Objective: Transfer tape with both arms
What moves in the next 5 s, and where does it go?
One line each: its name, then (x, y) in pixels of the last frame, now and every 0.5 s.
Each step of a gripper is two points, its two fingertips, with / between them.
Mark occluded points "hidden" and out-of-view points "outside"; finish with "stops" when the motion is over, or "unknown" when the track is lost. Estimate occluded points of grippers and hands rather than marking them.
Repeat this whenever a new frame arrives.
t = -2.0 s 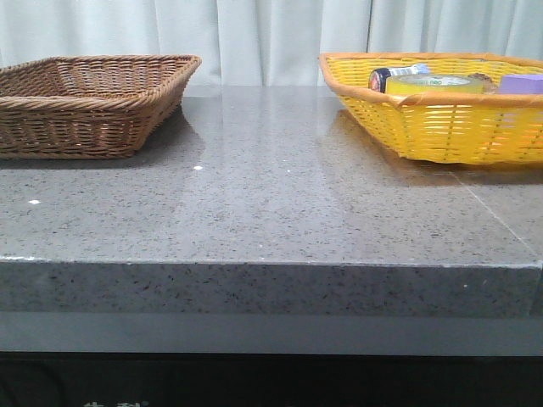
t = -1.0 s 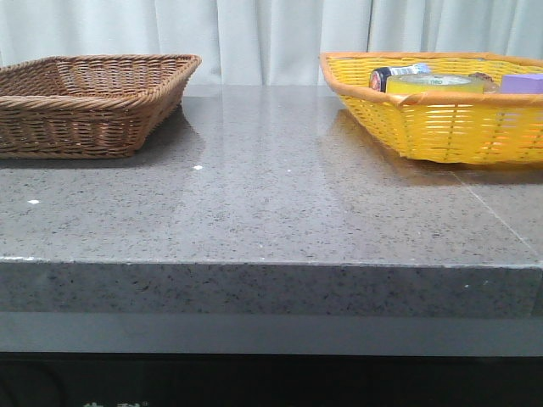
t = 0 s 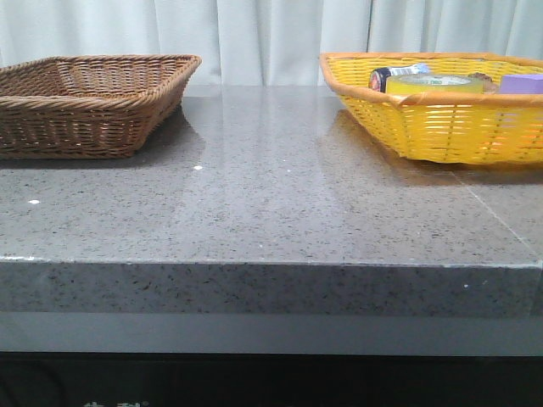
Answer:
yellow tape roll: (434, 98) (434, 98) (434, 98) (434, 98) (435, 97) (435, 97) (434, 94) (430, 67) (431, 5) hidden (241, 84)
robot's right gripper: outside outside outside outside outside (449, 49)/(490, 55) (440, 90)/(473, 94) (450, 66)/(467, 69) outside outside (265, 44)/(284, 45)

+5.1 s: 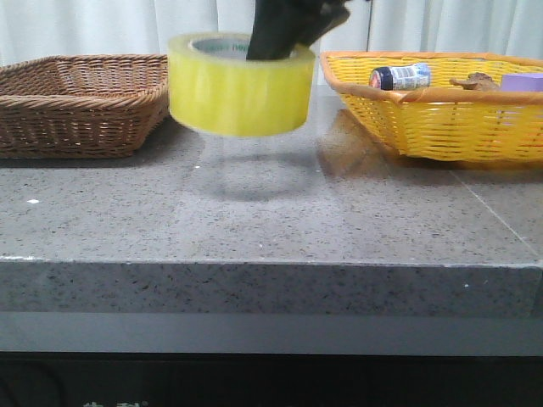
yellow tape roll: (241, 84) (244, 147) (247, 155) stops
robot's left gripper: outside outside outside outside outside outside outside outside (244, 67)/(253, 87) (241, 144)/(246, 169) (241, 164)/(243, 176)
robot's right gripper: (262, 61)/(279, 60) (262, 121)/(277, 117) (246, 83)/(279, 80) outside outside outside outside outside outside outside outside

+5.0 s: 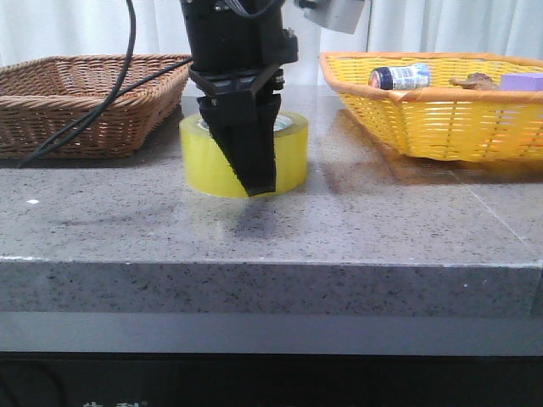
yellow tape roll: (244, 153) (246, 61) (124, 9) (92, 25) (90, 57) (88, 88) (87, 95) stops
robot's left gripper: (241, 165)/(243, 175) (249, 102)/(254, 110) outside (67, 20)/(81, 23) (88, 82)/(112, 87) (71, 9)/(108, 11) outside outside stops

